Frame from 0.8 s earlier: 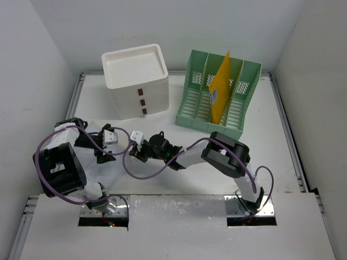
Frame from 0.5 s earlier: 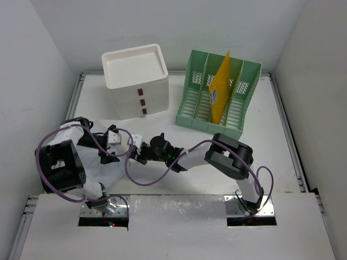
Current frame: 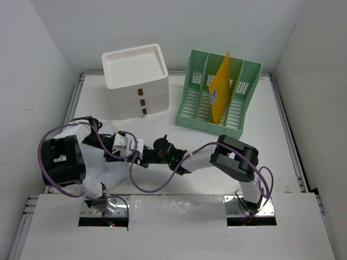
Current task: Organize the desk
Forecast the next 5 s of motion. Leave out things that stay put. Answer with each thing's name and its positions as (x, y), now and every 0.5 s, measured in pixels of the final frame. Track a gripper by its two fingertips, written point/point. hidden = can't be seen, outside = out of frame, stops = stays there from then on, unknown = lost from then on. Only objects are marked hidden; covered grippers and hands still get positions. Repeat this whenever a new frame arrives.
clear document pouch with papers: (101, 154) (103, 154) (115, 145) (126, 135) (133, 136) (130, 134) (135, 102) (133, 46) (159, 41) (185, 48) (182, 45)
robot's left gripper: (126, 149)/(124, 161) (127, 152)/(126, 153) (123, 123)/(123, 124) (121, 116)/(121, 116) (117, 111)/(123, 132) (124, 132)/(125, 135) (124, 103)/(125, 104) (137, 53)/(137, 54) (161, 46)/(162, 46) (182, 57)/(183, 58) (177, 55)/(178, 55)
robot's right gripper: (127, 160)/(127, 159) (128, 160)/(129, 157) (136, 146)/(146, 129) (139, 128)/(147, 113) (143, 136)/(143, 136) (148, 133)/(148, 132) (169, 106)/(183, 86) (195, 89)/(219, 80) (209, 97)/(230, 93) (217, 97)/(238, 97) (217, 99)/(238, 97)

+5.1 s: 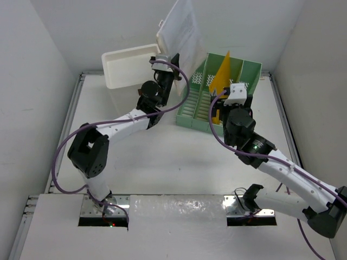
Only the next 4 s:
clear document pouch with papers: (182, 44) (174, 40) (186, 52) (194, 68) (196, 81) stops
robot's left gripper: (176, 52)/(177, 52) (175, 47)/(175, 47) (187, 65)/(188, 65) (190, 75)/(192, 75) (181, 72)/(200, 79) (149, 30)/(172, 41) (77, 81)/(101, 88) (77, 125)/(98, 128) (81, 129)/(101, 130)
robot's right gripper: (217, 98)/(238, 97) (217, 98)/(239, 97) (221, 100)/(242, 99) (216, 104)/(237, 102) (216, 109)/(239, 106) (223, 123)/(247, 120) (243, 139)/(264, 143) (252, 145)/(270, 155) (252, 144)/(269, 155)

